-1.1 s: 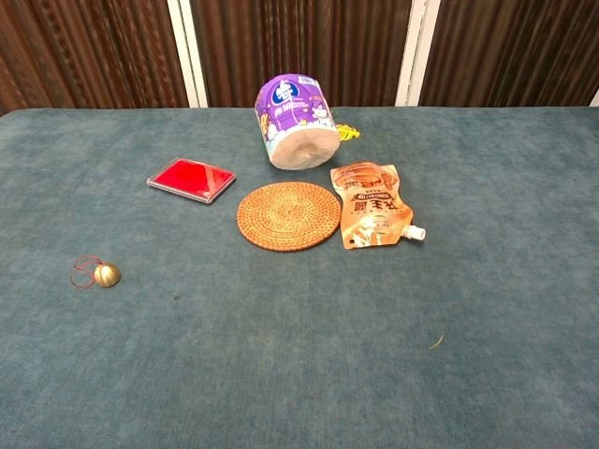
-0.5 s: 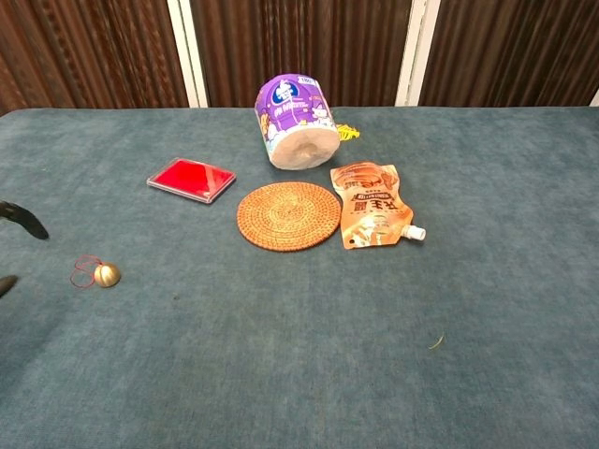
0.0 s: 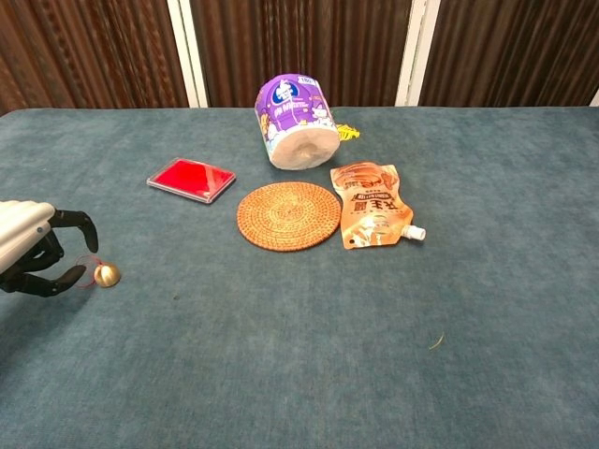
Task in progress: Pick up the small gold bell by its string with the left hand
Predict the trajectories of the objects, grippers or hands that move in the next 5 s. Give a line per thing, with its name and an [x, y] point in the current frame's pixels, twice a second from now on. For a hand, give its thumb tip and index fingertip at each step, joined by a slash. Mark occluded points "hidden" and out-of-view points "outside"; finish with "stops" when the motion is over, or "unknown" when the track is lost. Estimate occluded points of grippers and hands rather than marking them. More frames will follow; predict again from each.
small gold bell with red string: [106, 274] [106, 274] [107, 274] [107, 274] [107, 274] [107, 275] [107, 275] [109, 272] [110, 262] [107, 247] [109, 256]
left robot hand: [83, 268]/[95, 250] [97, 269]/[105, 255] [103, 270]/[107, 261] [104, 270]/[106, 264] [102, 269]/[106, 262] [102, 269]/[102, 263] [103, 268]/[102, 263] [105, 266]/[104, 261] [103, 257]/[103, 251] [96, 241]/[96, 233] [96, 249]/[100, 242]

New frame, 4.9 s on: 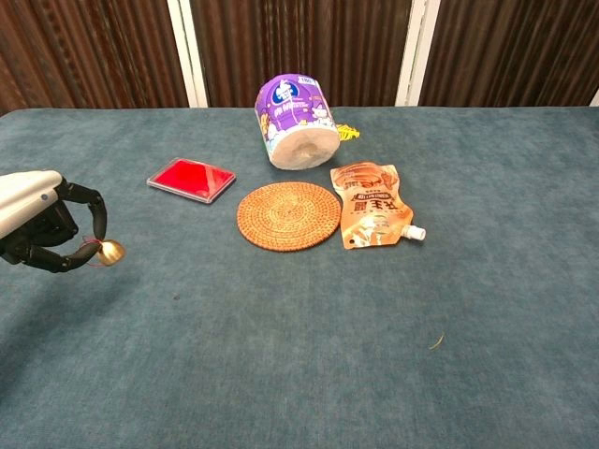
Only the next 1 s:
small gold bell with red string: [109, 253] [105, 269] [106, 283]
left robot hand: [96, 245]/[100, 239] [96, 262]/[99, 257] [98, 273]/[110, 259]

